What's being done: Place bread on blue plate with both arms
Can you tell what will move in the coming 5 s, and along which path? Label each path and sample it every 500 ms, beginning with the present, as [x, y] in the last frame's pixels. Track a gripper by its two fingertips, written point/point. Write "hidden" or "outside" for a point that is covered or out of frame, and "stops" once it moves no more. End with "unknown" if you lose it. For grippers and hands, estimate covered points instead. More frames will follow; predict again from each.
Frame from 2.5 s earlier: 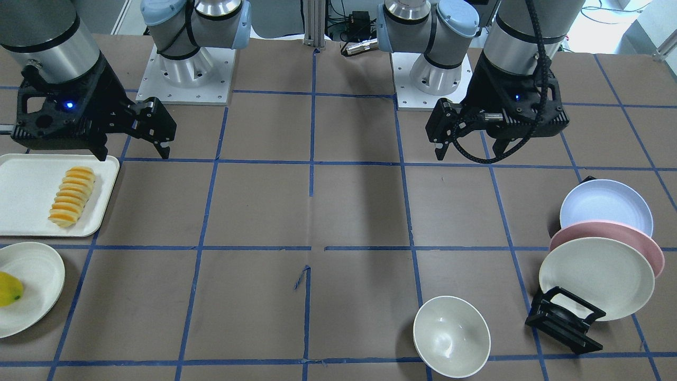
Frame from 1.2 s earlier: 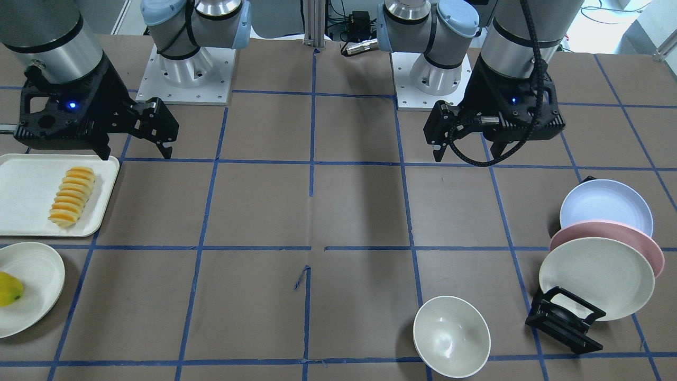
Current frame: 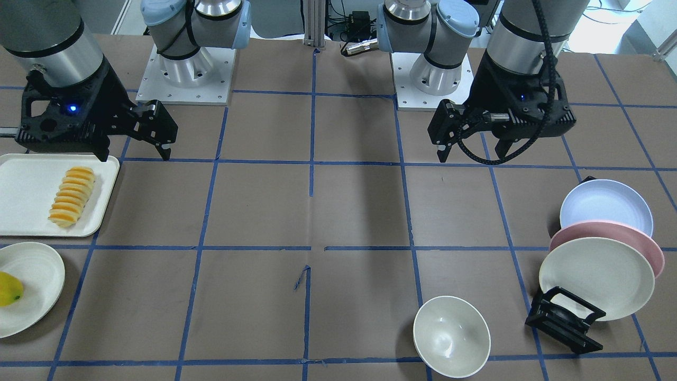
ridged yellow bread loaf: [72, 196] [72, 196] [72, 196] [72, 196] [72, 196] [71, 196] [71, 195] [68, 194] [45, 187] [22, 180] [19, 169]
blue plate: [606, 212] [606, 212] [606, 212] [606, 212] [606, 212] [607, 212] [608, 212] [610, 210] [627, 188] [643, 165] [618, 155]
robot's left gripper: [510, 153]/[457, 159] [605, 140]/[562, 157] [673, 130]/[645, 154] outside/[667, 162] [675, 172]/[655, 191] [659, 182]/[640, 199] [649, 187]/[633, 203] [638, 196]/[637, 198] [647, 192]/[647, 192] [675, 160]/[675, 160] outside
robot's right gripper: [164, 156]/[107, 157] [153, 157]/[96, 158] [139, 159]/[84, 160] [82, 167]/[35, 165] [92, 188]/[51, 187] [84, 198]/[44, 198] [86, 198]/[48, 200] [85, 199]/[55, 200] [64, 192]/[56, 192] [38, 184]/[30, 185] [9, 177]/[1, 177]

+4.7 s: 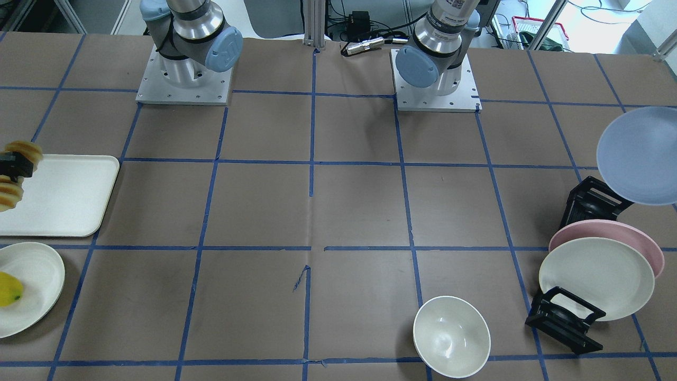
ridged yellow bread loaf: [12, 177] [24, 163] [73, 158] [146, 159] [193, 169] [231, 183] [261, 199] [291, 215] [312, 233] [321, 243] [323, 242]
blue plate: [650, 156] [595, 154] [489, 176] [350, 212] [318, 225] [307, 231] [306, 235] stops
robot's left gripper: outside [664, 114]/[664, 114] [528, 163]/[528, 163] [399, 221]/[399, 221] [354, 240]/[354, 240] [345, 251]/[345, 251] [371, 261]/[342, 246] [430, 220]/[389, 205] [476, 183]/[427, 173] [483, 169]/[432, 163] [478, 170]/[427, 163]
robot's right gripper: [25, 182]/[16, 183] [17, 171]/[9, 172] [74, 162]/[65, 163] [152, 163]/[144, 165] [202, 167]/[194, 169] [241, 188]/[234, 191] [270, 207]/[264, 210] [305, 223]/[299, 225] [316, 227]/[301, 233] [325, 223]/[290, 237] [306, 223]/[265, 238]

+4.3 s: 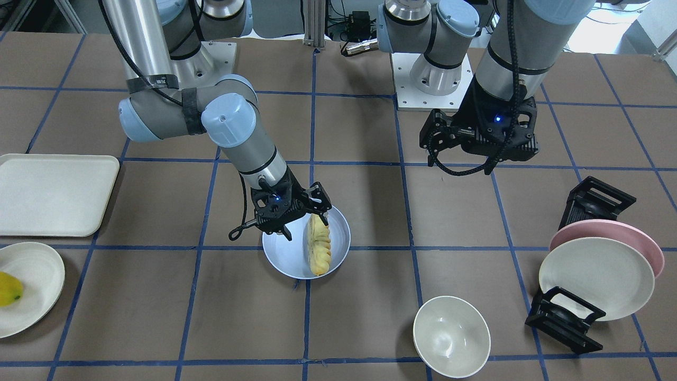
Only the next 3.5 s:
robot's right gripper: [322, 225]/[293, 236] [318, 224]/[280, 240] [275, 208]/[230, 221] [187, 176]/[131, 179] [177, 162]/[121, 162] [181, 161]/[126, 161] stops

